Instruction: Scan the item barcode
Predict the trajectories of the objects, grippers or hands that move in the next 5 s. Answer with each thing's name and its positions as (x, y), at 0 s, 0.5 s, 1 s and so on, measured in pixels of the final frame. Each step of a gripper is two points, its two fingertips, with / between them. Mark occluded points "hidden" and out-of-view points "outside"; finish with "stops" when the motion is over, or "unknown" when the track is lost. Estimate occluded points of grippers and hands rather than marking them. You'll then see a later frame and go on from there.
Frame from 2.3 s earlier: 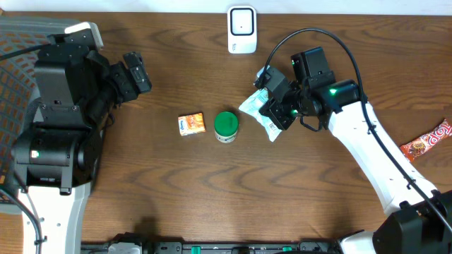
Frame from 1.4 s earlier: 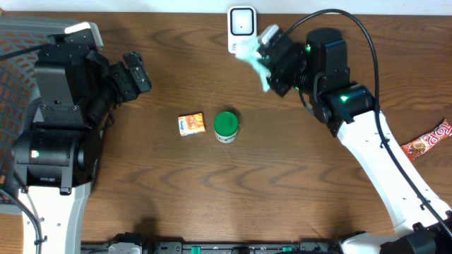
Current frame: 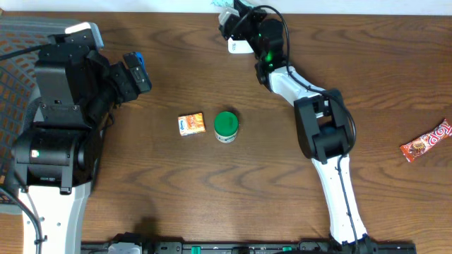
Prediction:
light teal wipes packet: (227, 4) (221, 13) (216, 20) (230, 16) (255, 6) hidden (413, 101) hidden hidden (442, 160) (441, 160)
robot's right gripper: (231, 1)/outside (224, 13)/(225, 12) (216, 24)/(216, 23) (236, 25)/(237, 24) (267, 8)/(268, 7) (306, 14)/(307, 13) (408, 75)/(409, 75) (423, 129)/(441, 133) (368, 77)/(405, 83) (253, 87)/(282, 95) (224, 103)/(253, 122)

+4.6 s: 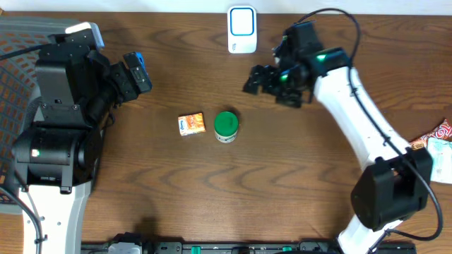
jar with green lid: (226, 127) (226, 127) (226, 127) (226, 127) (226, 127) (227, 128) (237, 127) (258, 109) hidden hidden hidden
robot's right gripper: (245, 90)/(275, 100) (224, 105)/(252, 126) (219, 111)/(243, 133) (214, 114)/(238, 136) (215, 122)/(234, 139) (219, 126)/(236, 136) (227, 129)/(245, 136) (248, 110)/(267, 116) (267, 78)/(290, 80) (255, 33)/(279, 30) (237, 16)/(259, 10)

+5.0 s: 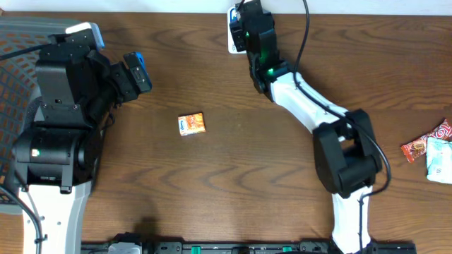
jar with green lid: hidden hidden hidden (263, 64) (270, 82) (278, 94) (288, 96) (299, 99) (333, 109) (383, 125) (396, 133)
robot's right gripper: (237, 16)/(259, 10) (246, 17)/(266, 13) (240, 20)/(263, 14) (261, 3)/outside (263, 67)/(297, 67) (261, 79)/(289, 93) (266, 88)/(284, 99) (280, 98)/(297, 107) (324, 104)/(341, 115) (371, 117)/(383, 133) (391, 122)/(396, 141)

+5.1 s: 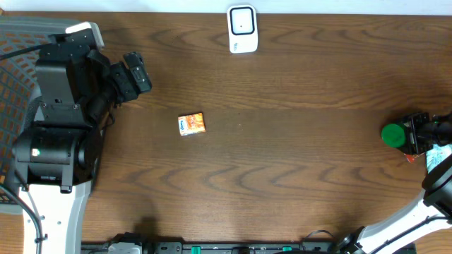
jar with green lid: (397, 134) (390, 124) (388, 119) (390, 125) (389, 124) (390, 128) hidden (391, 129) hidden hidden hidden
robot's right gripper: (388, 122)/(391, 142) (388, 108)/(381, 132) (390, 106)/(382, 136) (419, 89)/(417, 124) (380, 109)/(408, 136) (353, 109)/(393, 117) (332, 131)/(366, 125) (332, 115)/(367, 114) (339, 112)/(368, 132) (346, 103)/(359, 130) (371, 108)/(378, 138)

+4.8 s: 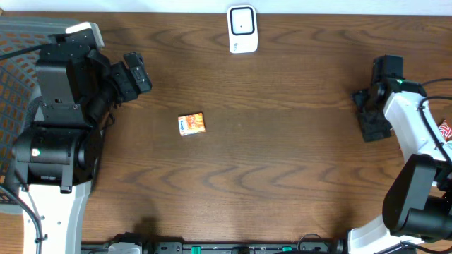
jar with green lid: hidden (390, 127) (410, 132) (412, 131) (387, 123) (388, 122) (389, 123) (391, 125) (394, 127) (390, 123) (387, 108)
robot's right gripper: (360, 105)/(368, 135) (378, 113)/(383, 142) (376, 116)/(382, 142) (370, 110)/(384, 138) (372, 106)/(395, 135) (373, 109)/(385, 138) (375, 106)/(382, 135) (378, 116)/(382, 135) (381, 118)/(384, 136) (380, 114)/(379, 132) (382, 101)/(378, 118)

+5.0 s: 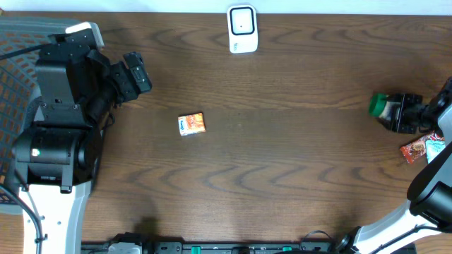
jar with green lid: (387, 108) (383, 110) (383, 109) (383, 108) (384, 108) (386, 109) (384, 108) (384, 108) (393, 105) (410, 95) (427, 85)
robot's right gripper: (382, 101)/(378, 118) (382, 85)/(376, 115) (399, 55)/(401, 86) (388, 72)/(410, 101) (392, 72)/(421, 96) (384, 84)/(413, 102) (373, 93)/(400, 108) (379, 95)/(396, 104) (381, 92)/(398, 102) (416, 62)/(437, 72) (426, 64)/(448, 73)

